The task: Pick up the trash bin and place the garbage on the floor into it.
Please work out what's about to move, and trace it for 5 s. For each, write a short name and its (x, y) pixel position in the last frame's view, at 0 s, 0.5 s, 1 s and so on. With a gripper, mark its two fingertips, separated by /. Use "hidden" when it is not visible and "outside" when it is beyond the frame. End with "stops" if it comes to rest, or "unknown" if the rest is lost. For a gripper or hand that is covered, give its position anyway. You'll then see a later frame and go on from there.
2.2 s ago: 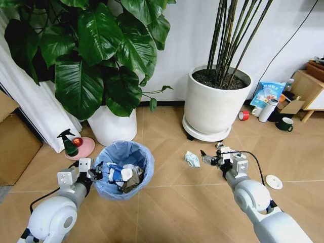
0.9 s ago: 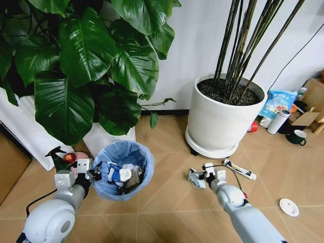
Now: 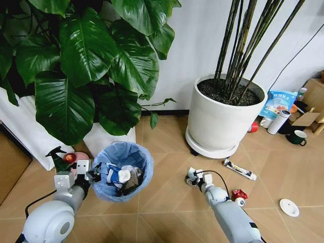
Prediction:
trash bin with blue liner: (123, 172) (123, 172) (128, 173) (133, 174) (136, 174) (135, 172) (134, 172) (131, 171) (131, 172) stops
light blue face mask: (196, 178) (196, 175) (176, 160) (157, 144) (141, 142) (132, 158) (129, 160) (128, 160) stops
crushed red soda can: (239, 197) (240, 198) hidden hidden hidden hidden hidden (239, 197) (236, 198) (231, 198) (214, 198)
black and white toothpaste box: (239, 170) (240, 170) (240, 170) (240, 170) (239, 170) (239, 170) (239, 170) (239, 170) (237, 170) (232, 170) (217, 170)
white plastic cup lid: (289, 207) (291, 209) (290, 208) (289, 207) (289, 207) (289, 207) (289, 207) (289, 207) (286, 207) (281, 208) hidden
robot's left gripper: (100, 165)/(100, 165) (101, 164)/(101, 164) (101, 164)/(102, 164) (109, 166)/(109, 166) (116, 165)/(117, 165) (115, 164)/(115, 164) (114, 164)/(114, 164) (110, 164)/(110, 164) (109, 165)/(109, 165) stops
robot's right gripper: (198, 175)/(187, 177) (196, 177)/(193, 177) (199, 155)/(199, 155) (177, 122)/(177, 122) (136, 144)/(136, 144) (137, 145)/(128, 151) (142, 141)/(125, 152) (187, 126)/(169, 131) (217, 150)/(198, 154) (225, 157)/(206, 159) (230, 163)/(212, 164)

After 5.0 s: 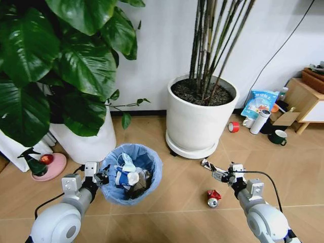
trash bin with blue liner: (131, 174) (131, 174) (131, 174) (130, 175) (130, 174) (130, 173) (130, 173) (133, 173) (136, 171) (136, 167) (137, 164)
light blue face mask: (127, 162) (127, 162) (127, 163) (127, 163) (127, 163) (127, 162) (127, 162) (130, 162) (133, 161) (134, 160) (135, 158)
crushed red soda can: (214, 198) (206, 198) (207, 198) (207, 198) (205, 197) (203, 196) (204, 177) (185, 146) (162, 132) (155, 146) (149, 160)
robot's left gripper: (109, 167)/(109, 167) (109, 166)/(109, 166) (109, 167)/(109, 167) (109, 167)/(109, 167) (108, 167)/(109, 167) (108, 166)/(108, 166) (108, 166)/(108, 166) (111, 167)/(111, 167) (120, 159)/(120, 159) (122, 156)/(122, 156) (116, 157)/(116, 157)
robot's right gripper: (230, 163)/(212, 164) (228, 186)/(211, 185) (220, 199)/(204, 196) (213, 201)/(198, 197) (210, 198)/(195, 195) (206, 197)/(198, 195) (209, 186)/(202, 184) (190, 137)/(182, 138) (157, 135)/(148, 138) (154, 146)/(139, 152) (177, 129)/(160, 134)

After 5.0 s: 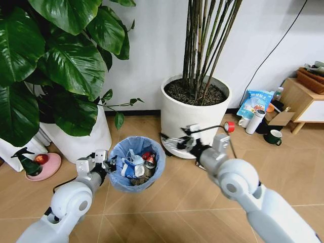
trash bin with blue liner: (137, 164) (135, 168) (133, 171) stops
light blue face mask: (135, 158) (133, 161) (131, 164) stops
crushed red soda can: (149, 160) (147, 163) (146, 166) stops
black and white toothpaste box: (212, 170) (211, 170) (206, 170) (190, 171) (188, 170) (188, 170) (188, 170) (188, 170) (188, 170) (192, 168) (200, 162)
white plastic cup lid: hidden hidden (250, 208) (231, 209) stops
robot's left gripper: (116, 157)/(116, 157) (111, 164)/(111, 164) stops
robot's right gripper: (177, 129)/(160, 134) (222, 141)/(203, 145) (226, 147)/(207, 150) (225, 150)/(207, 153) (212, 156)/(199, 164) (204, 169)/(194, 179) (193, 164)/(183, 172) (193, 165)/(184, 173) (191, 169)/(187, 173) (190, 172)/(190, 172) (201, 168)/(201, 168)

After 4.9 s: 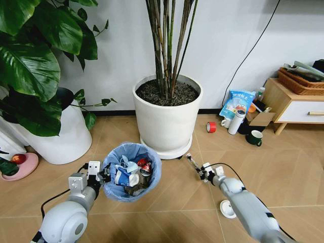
trash bin with blue liner: (132, 172) (133, 176) (141, 167) (154, 162) (153, 161) (152, 159) (142, 158) (142, 158) (142, 161) stops
light blue face mask: (129, 165) (130, 169) (139, 160) (152, 156) (152, 155) (150, 153) (139, 153) (139, 153) (139, 156) stops
crushed red soda can: (145, 167) (146, 171) (153, 163) (166, 161) (165, 160) (165, 159) (155, 155) (154, 155) (154, 159) stops
black and white toothpaste box: (196, 166) (217, 147) (195, 117) (153, 105) (152, 135) (150, 158) (140, 158) stops
robot's left gripper: (110, 165)/(110, 165) (111, 168)/(111, 168) (120, 158)/(120, 158) (134, 153)/(134, 153) (135, 151)/(135, 151) (133, 150)/(133, 150) (123, 151)/(123, 151) (122, 150)/(122, 150) (122, 153)/(122, 153) stops
robot's right gripper: (198, 169)/(198, 169) (217, 152)/(217, 152) (197, 126)/(197, 126) (159, 118)/(159, 118) (151, 131)/(147, 134) (163, 126)/(150, 136) (206, 125)/(188, 131) (239, 173)/(221, 172) (244, 203)/(227, 200) (244, 208)/(227, 205) (237, 207)/(225, 205)

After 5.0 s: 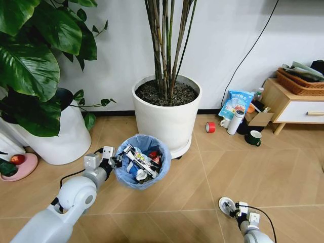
trash bin with blue liner: (143, 161) (143, 161) (143, 162) (145, 163) (150, 165) (155, 162) (151, 160) (139, 163) (126, 166) (121, 169) (120, 170)
light blue face mask: (140, 156) (140, 156) (140, 156) (142, 157) (147, 158) (151, 157) hidden hidden hidden hidden hidden
crushed red soda can: (155, 158) (155, 158) (156, 159) (158, 160) (163, 162) (167, 160) (162, 158) (151, 160) (139, 163) (134, 164) (134, 164)
black and white toothpaste box: (140, 160) (140, 160) (141, 161) (143, 163) (148, 164) (153, 161) (148, 160) (137, 163) (125, 166) (120, 168) (119, 169)
white plastic cup lid: (227, 206) (228, 204) (229, 194) (219, 161) (189, 128) (160, 137) (150, 158) (141, 170) (132, 181) (128, 185) (128, 187)
robot's left gripper: (123, 153)/(123, 153) (123, 153)/(123, 153) (123, 152)/(123, 152) (125, 154)/(125, 154) (131, 155)/(131, 155) (137, 150)/(138, 150) (136, 150)/(136, 150) (130, 149)/(130, 149) (109, 153)/(109, 153) (97, 163)/(97, 163) (98, 164)/(98, 164)
robot's right gripper: (237, 207)/(225, 205) (234, 206)/(229, 205) (233, 205)/(233, 205) (232, 163)/(232, 163) (196, 120)/(196, 120) (161, 134)/(161, 134) (167, 134)/(158, 139) (191, 122)/(173, 130) (232, 135)/(211, 138) (240, 140)/(217, 141) (238, 142)/(215, 144)

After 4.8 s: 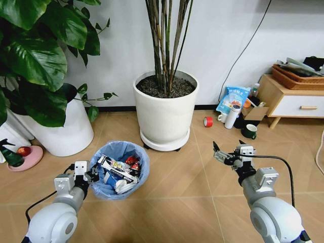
crushed red soda can: (133, 164) (134, 167) (130, 167) (125, 168) (126, 168) (126, 166) (127, 165) stops
white plastic cup lid: (127, 187) (128, 189) (126, 186) (122, 184) (123, 183) (123, 182) (124, 180) stops
robot's left gripper: (97, 164)/(97, 164) (99, 169)/(99, 169) (99, 172)/(99, 172) (95, 175)/(95, 175) (97, 175)/(97, 175) (98, 177)/(98, 177) (95, 175)/(103, 172) (90, 169)/(107, 162) (84, 150)/(104, 144) (61, 145)/(87, 145) (52, 160)/(79, 158)
robot's right gripper: (238, 141)/(215, 142) (239, 141)/(216, 142) (241, 143)/(219, 143) (240, 142)/(218, 142) (241, 142)/(219, 142) (242, 141)/(219, 141) (242, 141)/(219, 141) (240, 140)/(218, 140) (242, 138)/(220, 137) (250, 136)/(227, 136) (256, 149)/(232, 148)

